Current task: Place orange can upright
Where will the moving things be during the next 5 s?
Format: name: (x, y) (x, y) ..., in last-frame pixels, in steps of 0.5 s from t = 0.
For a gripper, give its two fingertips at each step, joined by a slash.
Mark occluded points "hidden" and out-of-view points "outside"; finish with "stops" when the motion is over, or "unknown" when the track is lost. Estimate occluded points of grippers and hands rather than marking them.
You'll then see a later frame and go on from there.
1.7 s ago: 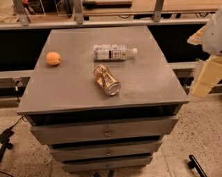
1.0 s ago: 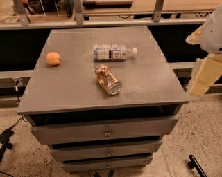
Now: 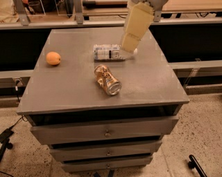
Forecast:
orange soda can: (108, 80) (109, 79) (108, 80) (109, 79) (109, 79) (109, 79) (109, 79) (109, 79) (108, 79) (108, 79) (110, 76)
robot gripper: (125, 57)/(129, 7) (119, 58)/(123, 13) (106, 65)/(126, 29) (99, 71)/(131, 44) (93, 76)/(132, 54) (87, 79)/(129, 61) (86, 82)/(124, 65) (91, 84)/(117, 70) (95, 83)/(114, 72) (96, 83)/(114, 72) (96, 81)/(115, 69)

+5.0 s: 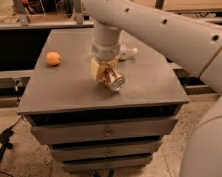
orange soda can: (110, 76) (111, 74) (112, 71) (124, 61) (131, 57) (127, 60) (126, 61) (126, 61) (126, 51) (126, 39) (125, 36)
robot gripper: (96, 81)/(115, 69) (96, 79)/(115, 68) (96, 77)/(115, 65) (107, 64)/(122, 54) (112, 59)/(126, 49) (110, 58)/(121, 48) (110, 58)/(119, 48) (110, 58)/(119, 48) (111, 48)/(118, 37) (113, 34)/(119, 24) (114, 31)/(120, 19)

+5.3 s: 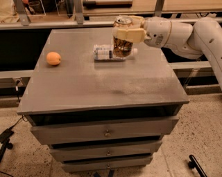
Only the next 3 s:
orange soda can: (123, 36) (128, 45) (134, 54) (138, 62) (138, 66) (139, 71) (139, 72)
robot gripper: (113, 32)/(120, 19) (118, 41)/(125, 27) (124, 53)/(129, 37) (129, 62)/(133, 44) (131, 71)/(136, 45) (133, 80)/(138, 47) (138, 82)/(143, 41)

